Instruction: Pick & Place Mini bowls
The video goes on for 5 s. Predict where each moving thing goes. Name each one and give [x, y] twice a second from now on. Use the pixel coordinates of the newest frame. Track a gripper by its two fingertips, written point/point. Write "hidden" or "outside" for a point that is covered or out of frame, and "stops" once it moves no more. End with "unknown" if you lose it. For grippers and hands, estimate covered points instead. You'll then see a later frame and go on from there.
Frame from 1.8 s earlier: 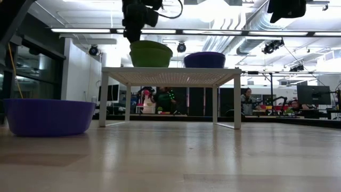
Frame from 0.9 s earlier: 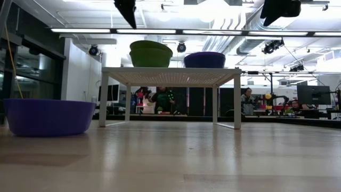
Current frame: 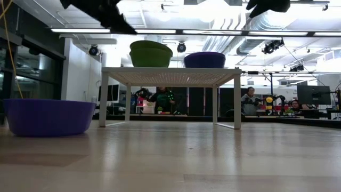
purple plastic bowl: [49, 117] [49, 117] [49, 117] [49, 117] [49, 117] [49, 117] [52, 117] [56, 118] [59, 118] [74, 97] [96, 60]
robot's left gripper: [136, 33]/[134, 31] [137, 43]/[135, 42] [141, 33]/[140, 33] [124, 36]/[122, 35] [78, 43]/[76, 38] [44, 69]/[44, 64] [27, 95]/[28, 94] [35, 103]/[37, 102] [48, 111]/[51, 108] [47, 118]/[47, 118] [78, 95]/[78, 95]
robot's right gripper: [247, 10]/[250, 17] [247, 10]/[250, 17] [247, 10]/[250, 16] [247, 8]/[249, 15] [248, 7]/[250, 14] [249, 4]/[250, 12] [251, 1]/[251, 10] [253, 1]/[252, 10] [253, 1]/[252, 10] [254, 1]/[253, 10] outside/[259, 5]

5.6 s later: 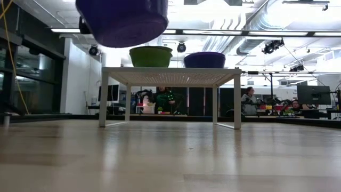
purple plastic bowl: [123, 17] [153, 11] [156, 13] [155, 9] [156, 6] [159, 9] [159, 16] [147, 19] [136, 26] [196, 28] [208, 23]
robot's left gripper: [120, 39]/[120, 39] [145, 32]/[145, 32] [150, 34]/[150, 34] [151, 27]/[151, 27] [158, 27]/[158, 27] [153, 40]/[153, 40] [157, 41]/[157, 41] [152, 42]/[152, 42] [148, 46]/[148, 46] [186, 49]/[186, 49] [194, 42]/[194, 42]
robot's right gripper: outside outside outside outside outside outside outside [260, 0]/outside [252, 2]/outside outside outside

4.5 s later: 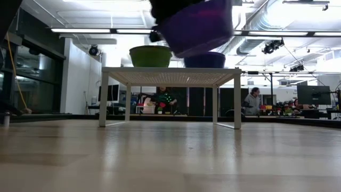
purple plastic bowl: [196, 28] [208, 23] [217, 23] [226, 22] [229, 25] [230, 23] [234, 21] [237, 23] [242, 22] [244, 20] [225, 12]
robot's left gripper: [186, 49]/[186, 49] [194, 42]/[194, 42] [198, 44]/[198, 44] [208, 41]/[208, 41] [208, 40]/[208, 40] [209, 39]/[209, 39] [210, 38]/[213, 33] [203, 40]/[208, 29] [184, 26]/[187, 17] [152, 12]/[150, 7] [150, 1]/outside
robot's right gripper: outside outside outside [248, 4]/[233, 6] [254, 19]/[241, 19] [251, 19]/[250, 19] [254, 19]/[254, 19] [254, 19]/[254, 19] [254, 15]/[254, 15] [255, 8]/[255, 8] outside

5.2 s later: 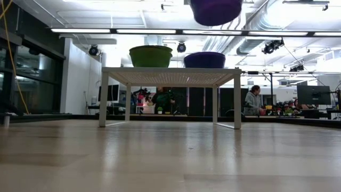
purple plastic bowl: [216, 7] [208, 20] [200, 33] [200, 41] [203, 45] [205, 49] [206, 53] [206, 58] stops
robot's left gripper: outside [127, 16]/[120, 11] [105, 19]/[98, 14] [99, 18]/[91, 12] [98, 15]/[89, 9] [97, 14]/[87, 7] [97, 13]/[87, 7] [96, 13]/[86, 6] [96, 12]/[86, 6] [95, 12]/[84, 5] [92, 14]/[81, 7]
robot's right gripper: outside [202, 14]/[202, 14] [189, 27]/[189, 27] [188, 38]/[188, 38] [191, 40]/[191, 40] [190, 50]/[190, 50] [190, 52]/[190, 52] [187, 51]/[191, 52] [187, 34]/[192, 37] [194, 15]/[199, 20] [204, 22]/[204, 22]

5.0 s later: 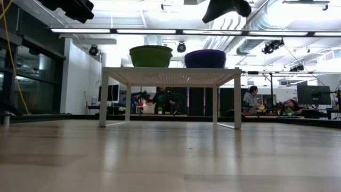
robot's left gripper: [92, 14]/[81, 7] [92, 14]/[81, 7] [92, 14]/[81, 7] [90, 16]/[78, 9] [90, 16]/[78, 9] [90, 17]/[79, 9] [90, 17]/[79, 9] [92, 18]/[81, 10] [94, 21]/[85, 13] stops
robot's right gripper: [204, 22]/[204, 22] [205, 24]/[205, 24] [214, 31]/[214, 31] [210, 37]/[210, 37] [209, 46]/[209, 46] [208, 50]/[208, 50] [213, 32]/[213, 32] [219, 41]/[219, 41] [240, 34]/[240, 34] [259, 29]/[259, 29] [257, 35]/[257, 35]

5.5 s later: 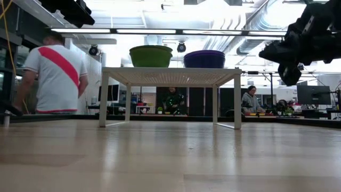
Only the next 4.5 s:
robot's left gripper: [94, 21]/[85, 13] [90, 22]/[81, 14] [91, 22]/[81, 14] [92, 23]/[83, 15] [83, 32]/[74, 21] [56, 50]/[45, 35] outside outside outside outside
robot's right gripper: [259, 54]/[259, 54] [265, 70]/[265, 70] stops

